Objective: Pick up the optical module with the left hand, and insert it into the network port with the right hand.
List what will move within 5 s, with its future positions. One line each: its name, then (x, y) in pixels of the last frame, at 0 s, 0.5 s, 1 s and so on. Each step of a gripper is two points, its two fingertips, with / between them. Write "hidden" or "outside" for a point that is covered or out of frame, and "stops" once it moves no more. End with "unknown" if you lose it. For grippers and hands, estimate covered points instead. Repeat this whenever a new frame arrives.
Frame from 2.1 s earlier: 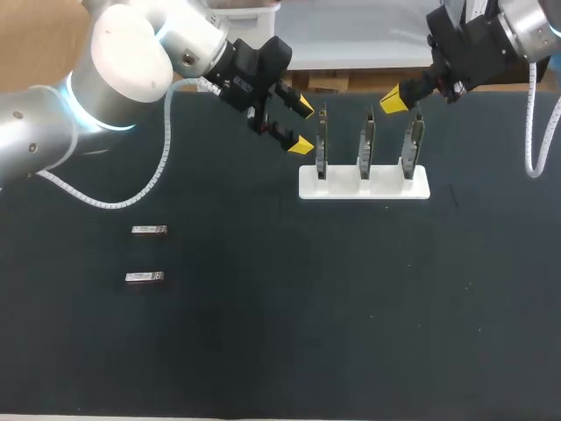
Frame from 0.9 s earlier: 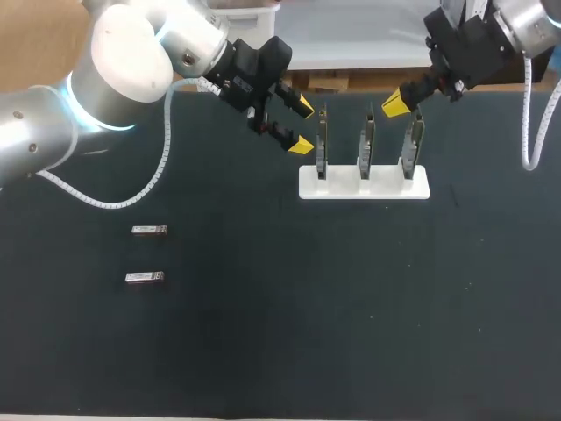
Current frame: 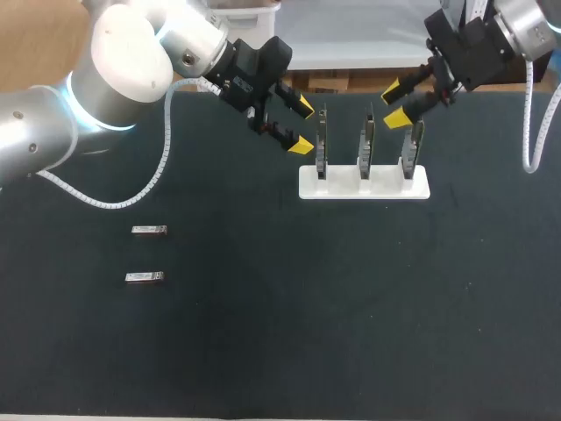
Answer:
silver optical module: (149, 230) (149, 230) (149, 230) (149, 230) (149, 230) (149, 230) (149, 230) (149, 230) (149, 230) (160, 207) (173, 179)
robot's left gripper: (310, 116)/(309, 148) (307, 119)/(304, 153) (267, 124)/(264, 159) (202, 153)/(199, 190) (165, 186)/(164, 226) (146, 208)/(143, 248) (134, 219)/(132, 259) (139, 218)/(136, 258) (142, 220)/(138, 258) (142, 233)/(141, 245) (151, 230)/(150, 235)

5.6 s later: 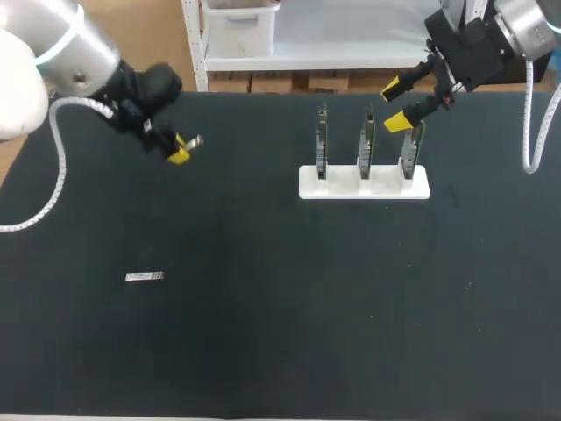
silver optical module: (189, 146) (245, 80) (304, 49) (348, 50) (364, 65) (373, 73) (375, 77) (378, 82) (379, 84) (378, 86) (376, 88)
robot's left gripper: (181, 156)/(182, 160) (235, 77)/(236, 82) (308, 52)/(308, 58) (350, 57)/(351, 62) (367, 73)/(367, 78) (373, 81)/(374, 85) (379, 86)/(379, 91) (380, 90)/(381, 95) (380, 93)/(381, 98) (380, 96)/(380, 100) (376, 97)/(377, 101)

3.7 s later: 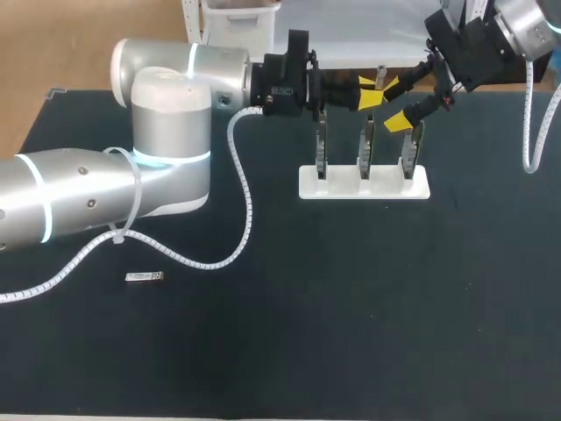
robot's right gripper: (389, 127)/(386, 99) (389, 127)/(386, 99) (389, 127)/(386, 99) (389, 127)/(386, 99) (389, 127)/(386, 99) (389, 127)/(386, 99) (389, 127)/(386, 99) (392, 106)/(389, 76) (386, 101)/(382, 71) (379, 101)/(375, 71) (377, 100)/(372, 71)

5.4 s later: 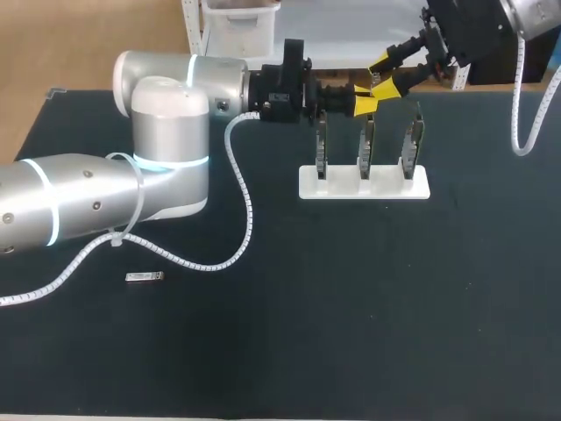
robot's left gripper: (375, 100)/(376, 104) (376, 101)/(376, 105) (374, 93)/(377, 111) (363, 88)/(368, 118) (353, 98)/(356, 130) (357, 106)/(360, 138) (356, 109)/(359, 140) stops
robot's right gripper: (375, 95)/(372, 75) (374, 86)/(374, 82) (377, 88)/(376, 83) (380, 83)/(379, 78) (380, 82)/(379, 78) (379, 83)/(378, 78) (380, 84)/(379, 79) (380, 84)/(379, 80) (378, 84)/(377, 79) (376, 90)/(375, 85) (375, 95)/(374, 91)

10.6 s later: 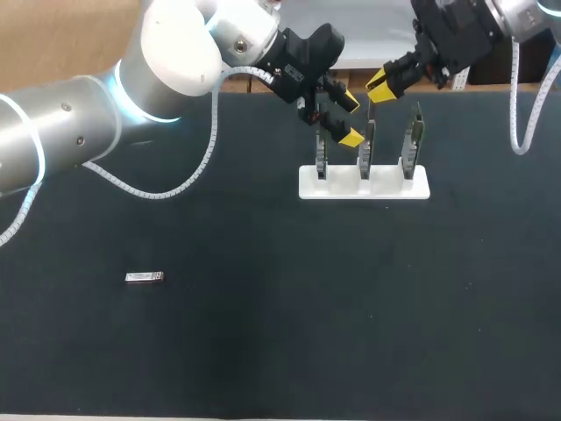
silver optical module: (372, 102) (372, 106) (371, 108) (371, 109) (371, 109) (371, 111) (370, 122) stops
robot's right gripper: (371, 97)/(370, 92) (371, 102)/(370, 97) (372, 105)/(369, 86) (375, 94)/(372, 76) (372, 88)/(372, 88) (371, 94)/(371, 93) (370, 108)/(370, 108) (371, 111)/(371, 111) (377, 86)/(377, 86) (425, 91)/(424, 91) (438, 99)/(438, 99)

